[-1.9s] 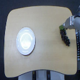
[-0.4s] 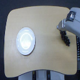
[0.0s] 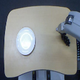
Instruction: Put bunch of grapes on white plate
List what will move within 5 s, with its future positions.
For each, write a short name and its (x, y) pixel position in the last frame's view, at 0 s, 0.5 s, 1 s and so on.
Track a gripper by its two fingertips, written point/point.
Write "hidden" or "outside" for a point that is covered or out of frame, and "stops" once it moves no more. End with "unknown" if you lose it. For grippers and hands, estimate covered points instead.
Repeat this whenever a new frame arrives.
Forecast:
bunch of dark grapes: (64, 36) (64, 36) (65, 36) (65, 36) (65, 35) (64, 35) (64, 34) (61, 32) (59, 30) (50, 31) (38, 34)
robot gripper: (59, 33)/(69, 34) (61, 34)/(70, 34) (61, 34)/(69, 35) (60, 34)/(69, 35) (60, 34)/(68, 35) (61, 34)/(67, 35) (63, 34)/(66, 34) (60, 32)/(63, 32) (56, 30)/(60, 30) (48, 31)/(51, 31) (35, 34)/(39, 34)

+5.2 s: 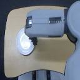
bunch of dark grapes: (33, 36) (28, 38) (27, 38) (26, 39) (26, 39) stops
robot gripper: (30, 35)/(34, 36) (25, 37)/(29, 37) (25, 38)/(28, 38) (24, 38)/(27, 38) (23, 38)/(27, 38) (22, 38)/(28, 38) (21, 37)/(30, 37) (20, 36)/(30, 36) (19, 33)/(29, 34) (23, 31)/(34, 32) (28, 29)/(39, 30)

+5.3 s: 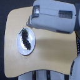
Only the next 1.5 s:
robot gripper: (31, 28)/(43, 29) (46, 25)/(58, 26) (60, 23)/(71, 24) (66, 23)/(78, 24)

